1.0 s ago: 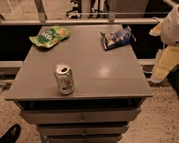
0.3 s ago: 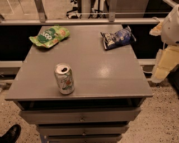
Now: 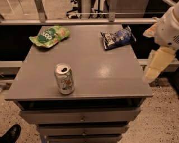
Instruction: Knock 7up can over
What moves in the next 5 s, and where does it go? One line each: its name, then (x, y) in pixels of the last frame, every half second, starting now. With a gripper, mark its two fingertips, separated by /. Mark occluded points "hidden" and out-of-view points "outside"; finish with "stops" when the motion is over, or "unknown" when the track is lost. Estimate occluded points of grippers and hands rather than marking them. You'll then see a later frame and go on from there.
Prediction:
7up can: (64, 79) (64, 79) (64, 79) (64, 78) (64, 77) (64, 76) (63, 70) (63, 62) (67, 58) (69, 58) (71, 57)
robot gripper: (145, 80)/(144, 34) (111, 82)/(116, 41) (85, 85)/(95, 47) (69, 86)/(82, 50) (64, 81)/(78, 46) (58, 76)/(74, 43) (52, 64)/(70, 34) (53, 60)/(73, 33) (64, 63)/(84, 37) (71, 67)/(88, 40) (79, 71)/(91, 43)

